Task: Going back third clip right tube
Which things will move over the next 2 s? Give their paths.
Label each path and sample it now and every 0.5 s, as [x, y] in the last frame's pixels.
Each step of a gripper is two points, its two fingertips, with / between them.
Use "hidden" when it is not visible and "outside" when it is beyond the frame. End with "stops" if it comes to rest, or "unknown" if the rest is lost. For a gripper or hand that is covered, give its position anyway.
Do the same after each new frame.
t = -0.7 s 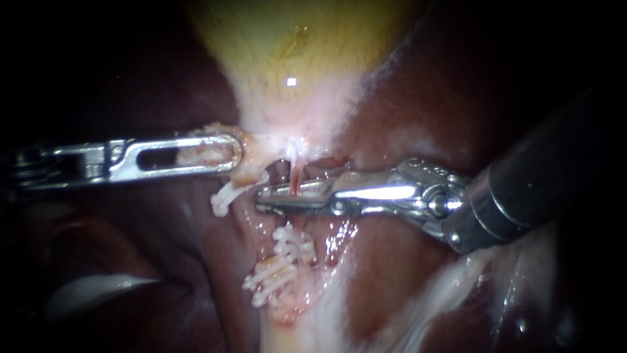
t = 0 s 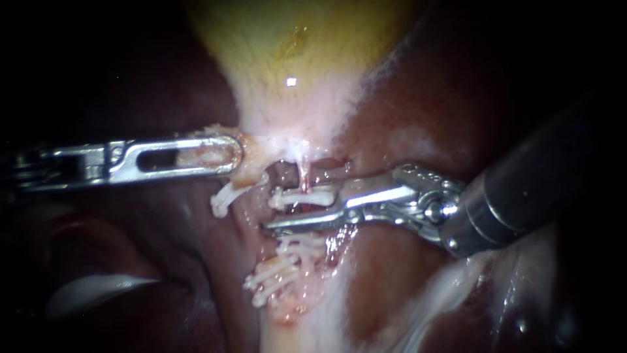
left gripper: [244, 154]/[239, 148] [243, 155]/[238, 149] [242, 156]/[237, 150] [255, 156]/[250, 150] [278, 157]/[272, 150]
right gripper: [274, 192]/[263, 228] [315, 181]/[309, 229] [355, 169]/[355, 229] [375, 167]/[377, 231] [380, 170]/[384, 234]

